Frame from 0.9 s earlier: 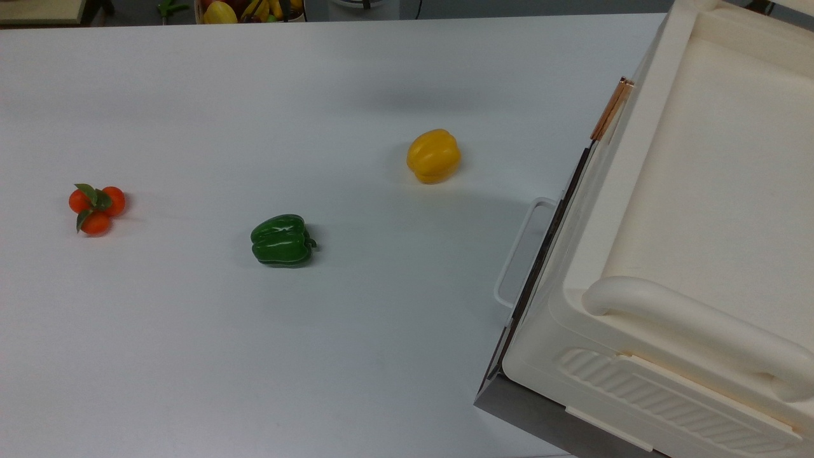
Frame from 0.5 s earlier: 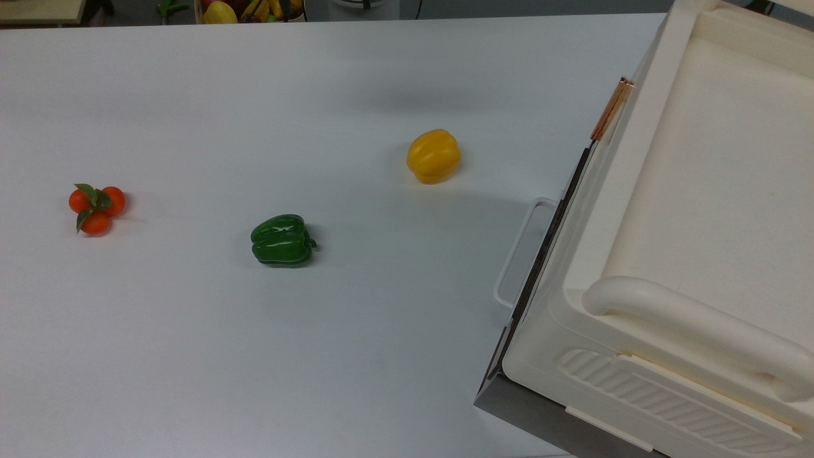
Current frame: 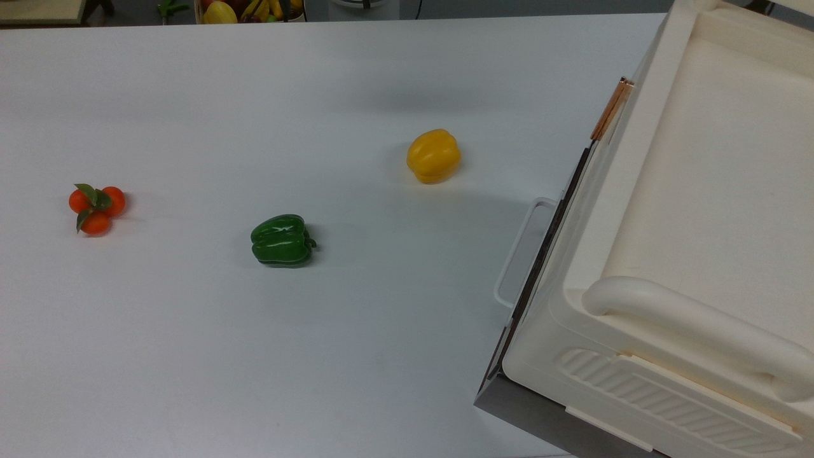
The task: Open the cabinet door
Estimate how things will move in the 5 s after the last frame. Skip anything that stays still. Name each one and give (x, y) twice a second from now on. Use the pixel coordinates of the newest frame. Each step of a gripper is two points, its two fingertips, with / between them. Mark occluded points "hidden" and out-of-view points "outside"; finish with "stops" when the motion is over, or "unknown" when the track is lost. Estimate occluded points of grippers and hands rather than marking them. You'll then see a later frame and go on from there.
cream cabinet door with copper handle: (581, 195) (581, 195) (581, 195) (581, 195) (581, 195) (581, 195) (581, 195) (581, 195) (581, 195) (565, 188) (543, 183)
gripper: (297, 15)/(369, 10) (303, 25)/(371, 0) (392, 25)/(428, 1) (471, 37)/(488, 23) (520, 74)/(537, 58) (572, 86)/(588, 69) (599, 104)/(616, 86) (614, 98)/(620, 91) (615, 98)/(621, 91) (576, 86)/(583, 79) (528, 80)/(535, 73)

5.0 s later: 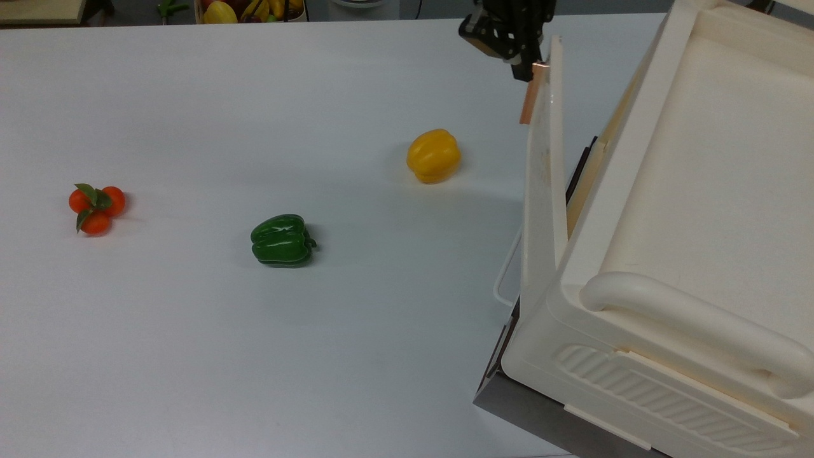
cream cabinet door with copper handle: (543, 183) (512, 186) (495, 190) (487, 192) (482, 195) (463, 204) (439, 219) (421, 242) (414, 252) (417, 247) (419, 243)
gripper: (527, 80)/(535, 73) (442, 90)/(443, 89) (387, 74)/(393, 70) (426, 59)/(439, 50) (456, 73)/(460, 70) (413, 104)/(418, 101) (360, 139)/(367, 137) (297, 123)/(318, 118) (290, 51)/(356, 24) outside outside

